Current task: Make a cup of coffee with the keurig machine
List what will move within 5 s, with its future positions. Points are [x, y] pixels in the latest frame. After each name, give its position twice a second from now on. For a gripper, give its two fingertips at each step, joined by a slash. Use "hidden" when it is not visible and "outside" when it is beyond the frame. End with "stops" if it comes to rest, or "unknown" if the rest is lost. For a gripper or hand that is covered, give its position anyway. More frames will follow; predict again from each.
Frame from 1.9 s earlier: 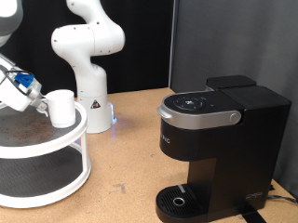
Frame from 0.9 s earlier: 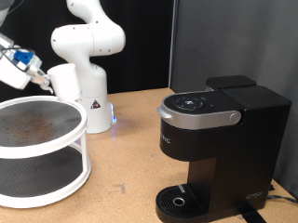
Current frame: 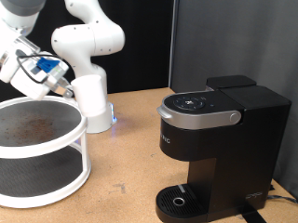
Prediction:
white mug: [89, 96] [108, 114] [117, 130] [126, 146] [139, 160] [153, 175] [166, 189] [174, 190] [177, 189] stops
robot gripper: [71, 95]/[73, 90] [90, 112]/[93, 106] [99, 128]/[102, 122] [109, 144]/[112, 138] [122, 158]/[125, 151] [136, 173]/[139, 165] [149, 187]/[152, 179] [157, 188]/[160, 181] [157, 191]/[160, 177] [145, 193]/[149, 169] [138, 182]/[142, 156]

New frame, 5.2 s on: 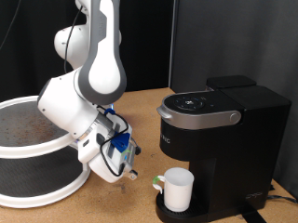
robot gripper: [135, 177]/[139, 151] [140, 156]/[143, 130] [140, 143]/[141, 117] [145, 111]/[144, 89] [155, 87]/[152, 70] [167, 70]/[162, 56] [179, 55]/[171, 45] [191, 50]/[177, 45] [202, 46]/[180, 43] [208, 57]/[184, 49] [206, 78]/[183, 68]

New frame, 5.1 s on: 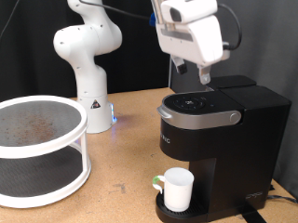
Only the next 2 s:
robot gripper: [206, 83]/[183, 72] [197, 95]/[186, 89] [194, 100]/[186, 96] [192, 102]/[187, 100] [190, 104]/[187, 102]

